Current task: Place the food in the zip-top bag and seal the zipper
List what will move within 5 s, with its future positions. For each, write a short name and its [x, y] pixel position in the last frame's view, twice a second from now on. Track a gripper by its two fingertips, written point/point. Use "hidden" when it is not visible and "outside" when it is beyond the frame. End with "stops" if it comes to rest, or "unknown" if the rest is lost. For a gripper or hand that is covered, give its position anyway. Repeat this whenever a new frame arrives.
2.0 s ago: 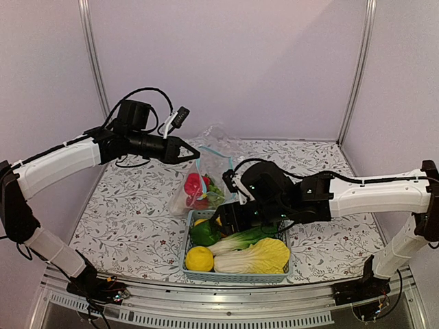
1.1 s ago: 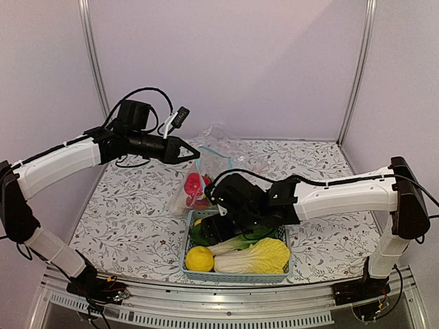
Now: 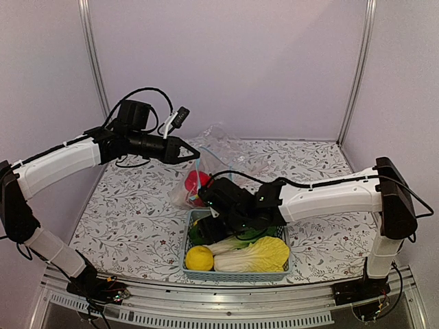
green bell pepper: [203, 231] [208, 225] [227, 202] [224, 179] [218, 174] [216, 178] [220, 175] [218, 176] stops
robot's right gripper: [199, 234]/[217, 226] [206, 225]/[222, 219] [227, 202]/[244, 198] [225, 172]/[242, 169] [215, 175]/[232, 171] [215, 177]/[231, 175] [217, 173]/[234, 172] [208, 175]/[232, 173] [222, 158]/[245, 156] [233, 172]/[250, 173] [233, 183]/[241, 183]

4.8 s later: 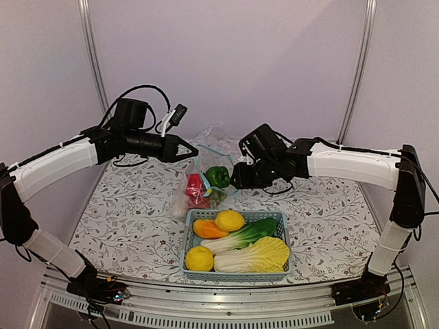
clear zip-top bag: [206, 181] [205, 179] [218, 176] [234, 173] [233, 173] [234, 172] [234, 172] [232, 170] [234, 169] [229, 172] [229, 172]
green bell pepper: [217, 177] [215, 176] [231, 177] [251, 178] [250, 177] [250, 176] [250, 176] [249, 177] [253, 178] [247, 184] [246, 186]
robot's left gripper: [197, 153]/[197, 153] [197, 153]/[197, 153] [191, 150]/[196, 152] [186, 152]/[201, 161] [185, 179]/[196, 184] [198, 187]/[204, 191] [200, 183]/[205, 185] [206, 165]/[206, 165] [208, 156]/[208, 156] [205, 165]/[205, 165] [204, 164]/[204, 164]
robot's right gripper: [232, 181]/[244, 181] [234, 180]/[234, 180] [229, 155]/[229, 155] [239, 161]/[239, 161] [245, 160]/[245, 160] [246, 160]/[246, 160] [248, 160]/[248, 160] [251, 157]/[251, 157] [252, 157]/[252, 157] [245, 162]/[259, 165] [239, 193]/[262, 185]

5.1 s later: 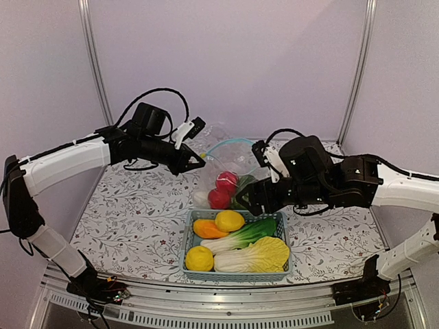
round yellow fruit: [200, 259] [200, 259] [200, 259] [199, 259] [200, 245] [215, 208] [226, 180] [234, 156] [223, 166] [213, 177] [209, 182]
robot's right gripper: [237, 199]/[259, 190] [200, 245]/[222, 230] [192, 264]/[212, 246] [191, 265]/[207, 252] [190, 258]/[206, 246] [215, 194]/[235, 185] [231, 156]/[252, 150] [230, 158]/[249, 153] [214, 165]/[232, 161] [205, 173]/[226, 168] [225, 143]/[249, 139]

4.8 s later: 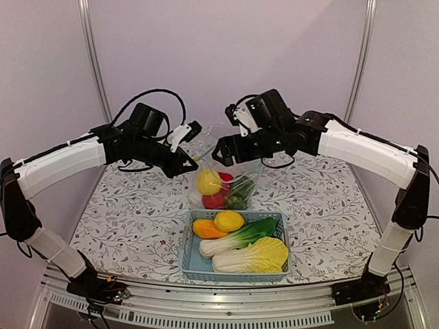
green bell pepper: [242, 186] [242, 186] [243, 187] [248, 184] [246, 180] [234, 181] [230, 181] stops
round yellow fruit: [209, 182] [209, 182] [209, 182] [213, 181] [213, 183] [207, 187] [206, 189] [205, 190] stops
robot's left gripper: [197, 168]/[197, 168] [197, 168]/[197, 168] [197, 168]/[197, 168] [194, 166]/[194, 166] [202, 170]/[202, 170] [206, 177]/[206, 177] [205, 177]/[205, 177] [204, 177]/[204, 177] [196, 167]/[203, 182] [199, 169]/[204, 177] [201, 173]/[201, 173]
robot's right gripper: [213, 156]/[237, 151] [254, 142]/[277, 139] [260, 158]/[274, 155] [269, 151]/[269, 151] [280, 153]/[285, 152] [261, 143]/[280, 137] [224, 175]/[235, 162] [218, 172]/[226, 162] [220, 165]/[220, 165] stops

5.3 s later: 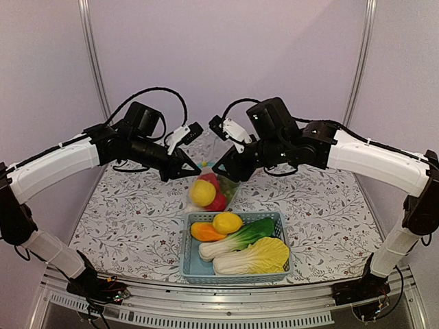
round yellow fruit: [202, 193] [202, 193] [202, 193] [201, 193] [201, 193] [199, 192] [197, 192] [194, 191] [194, 190] [194, 188] [194, 186]
robot's left gripper: [199, 172]/[199, 172] [198, 172]/[198, 172] [199, 172]/[199, 172] [199, 172]/[199, 172] [198, 172]/[198, 172] [197, 174]/[197, 174] [194, 171]/[194, 171] [194, 171]/[194, 171] [194, 171]/[194, 171] [194, 171]/[194, 171] [191, 164]/[191, 164]
robot's right gripper: [214, 170]/[223, 159] [210, 164]/[218, 150] [201, 170]/[205, 155] [202, 171]/[204, 161] [201, 168]/[202, 162] [200, 170]/[202, 162] [198, 170]/[200, 162] [198, 172]/[200, 165] [197, 171]/[197, 168] [196, 168]/[196, 167] [197, 163]/[197, 162]

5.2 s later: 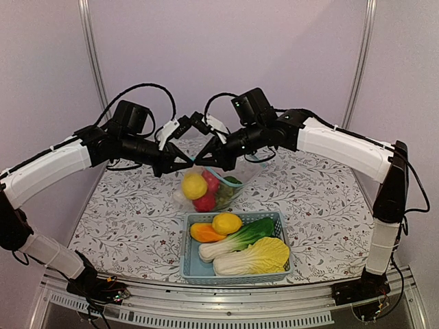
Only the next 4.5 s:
green bell pepper: [230, 187] [230, 189] [232, 192] [231, 194] [226, 194] [223, 195] [225, 198] stops
round yellow fruit: [194, 186] [195, 185] [195, 183] [193, 181] [190, 178] [187, 176] [189, 178] stops
robot's left gripper: [191, 163]/[191, 163] [192, 161]/[192, 161] [189, 158]/[189, 158] [187, 156]/[187, 156] [184, 153]/[184, 153] [177, 149]/[177, 149] [187, 157]/[187, 157] [189, 161]/[189, 161] stops
robot's right gripper: [198, 162]/[198, 161] [201, 160]/[201, 159] [203, 159]/[204, 158] [207, 159]/[207, 158] [211, 161]/[212, 159] [219, 167]/[221, 165] [213, 167]/[221, 155] [211, 167]/[216, 156] [211, 169]/[215, 160] [210, 170]/[212, 165]

